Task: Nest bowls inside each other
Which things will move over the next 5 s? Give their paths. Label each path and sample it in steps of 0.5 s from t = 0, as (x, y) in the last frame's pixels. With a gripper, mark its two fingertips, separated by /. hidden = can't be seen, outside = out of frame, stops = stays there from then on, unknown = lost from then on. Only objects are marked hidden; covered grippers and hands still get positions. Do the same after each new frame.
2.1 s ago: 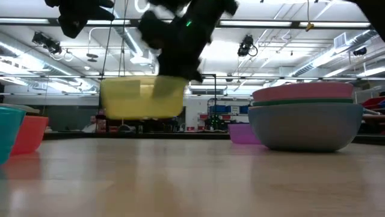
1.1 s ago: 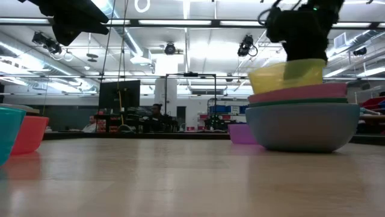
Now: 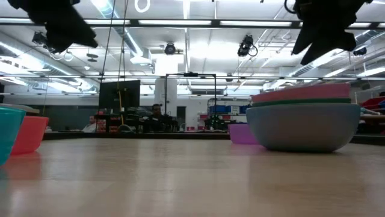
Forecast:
red translucent bowl: (18, 135) (18, 135) (18, 135) (18, 135) (24, 136) (81, 110) (170, 66) (249, 37) (286, 67) (294, 92) (297, 97)
robot's left gripper: (96, 45)/(94, 37) (38, 83)/(30, 77) (22, 107)/(10, 106) (24, 123)/(14, 124) (22, 138)/(19, 139) (65, 109)/(65, 109) (174, 36)/(174, 36) (238, 45)/(239, 45) (265, 72)/(265, 72) (263, 77)/(270, 72) (230, 58)/(234, 53)
robot's right gripper: (294, 55)/(301, 64) (293, 62)/(300, 69) (290, 70)/(298, 76) (290, 69)/(297, 76) (289, 69)/(297, 76) (287, 69)/(295, 75) (286, 41)/(292, 48) (293, 15)/(297, 25) stops

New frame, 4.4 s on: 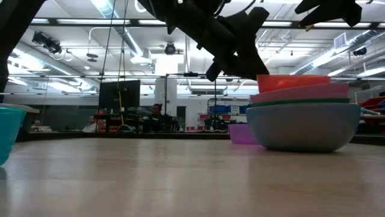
teal translucent bowl: (4, 135) (4, 135) (4, 135) (4, 135) (4, 135) (3, 133) (22, 117) (125, 69) (220, 27) (261, 54) (283, 64)
robot's left gripper: (262, 78)/(268, 74) (251, 60)/(256, 54) (140, 57)/(135, 53) (42, 54)/(20, 43) outside outside outside (131, 96)/(131, 96) (212, 40)/(212, 39) (247, 62)/(247, 62) (267, 72)/(267, 72)
robot's right gripper: (296, 13)/(299, 24) (296, 14)/(299, 25) (296, 15)/(300, 25) (295, 15)/(299, 25) (295, 15)/(299, 25) (294, 18)/(298, 27) (293, 18)/(297, 28) (292, 21)/(296, 30) (293, 23)/(298, 32) (296, 16)/(300, 25) (297, 16)/(300, 25)

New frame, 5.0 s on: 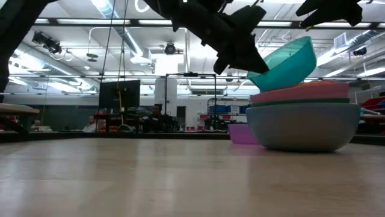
teal translucent bowl: (283, 64) (295, 87) (295, 90) (296, 93) stops
purple translucent bowl: (248, 134) (248, 134) (248, 134) (248, 134) (248, 134) (248, 134) (248, 134) (238, 127) (237, 92) (265, 41) (300, 52)
robot's left gripper: (267, 72)/(267, 72) (268, 65)/(274, 58) (233, 31)/(237, 24) (186, 23)/(189, 18) (164, 40)/(166, 37) (145, 42)/(147, 40) (141, 47)/(142, 46) (141, 47)/(143, 45) (142, 46)/(144, 45) (140, 41)/(142, 40) (140, 39)/(142, 37)
robot's right gripper: (297, 16)/(300, 25) (297, 16)/(301, 26) (289, 27)/(295, 35) (240, 56)/(245, 62) (218, 83)/(225, 86) (219, 103)/(228, 104) (223, 130)/(232, 129) (226, 133)/(227, 133) (223, 91)/(223, 91) (255, 19)/(255, 19) (291, 49)/(291, 49)

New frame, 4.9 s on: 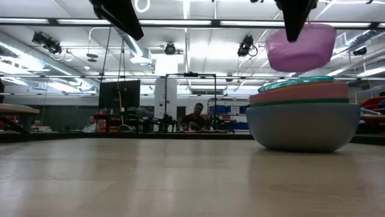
teal translucent bowl: (296, 93) (296, 93) (296, 93) (296, 93) (296, 93) (245, 99) (214, 100) stops
purple translucent bowl: (301, 48) (295, 69) (295, 79) (295, 89) (295, 89) (245, 95) (214, 96) stops
pink bowl: (300, 105) (300, 105) (300, 105) (300, 105) (300, 105) (247, 108) (215, 108) stops
green bowl: (300, 119) (300, 119) (300, 119) (300, 119) (300, 119) (247, 120) (217, 119) stops
large grey-blue bowl: (303, 127) (303, 127) (303, 127) (303, 127) (303, 127) (248, 128) (218, 128) stops
robot's left gripper: (139, 39)/(141, 37) (140, 38)/(142, 37) (140, 38)/(142, 37) (139, 38)/(142, 37) (140, 38)/(143, 36) (141, 36)/(144, 36) outside outside outside outside (128, 20)/(128, 17)
robot's right gripper: (291, 41)/(291, 41) (284, 64)/(285, 65) (300, 55)/(304, 56) (368, 53)/(370, 54) (379, 112)/(383, 111) (298, 119)/(304, 120) (238, 82)/(242, 87) outside outside outside outside

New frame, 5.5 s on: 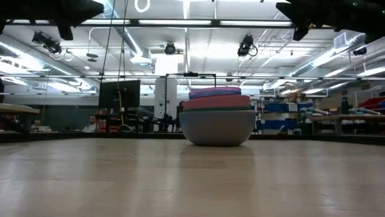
robot's left gripper: (105, 9)/(106, 6) (101, 26)/(101, 23) (99, 54)/(98, 52) (101, 55)/(100, 53) (102, 56)/(101, 54) (102, 55)/(101, 53) (102, 53)/(102, 52) (102, 65)/(101, 64) stops
robot's right gripper: outside/(276, 5) (277, 8)/(273, 15) (273, 23)/(268, 29) (284, 45)/(278, 51) (297, 3)/(290, 11) outside outside/(310, 3) (301, 60)/(295, 65) (299, 63)/(294, 68) stops

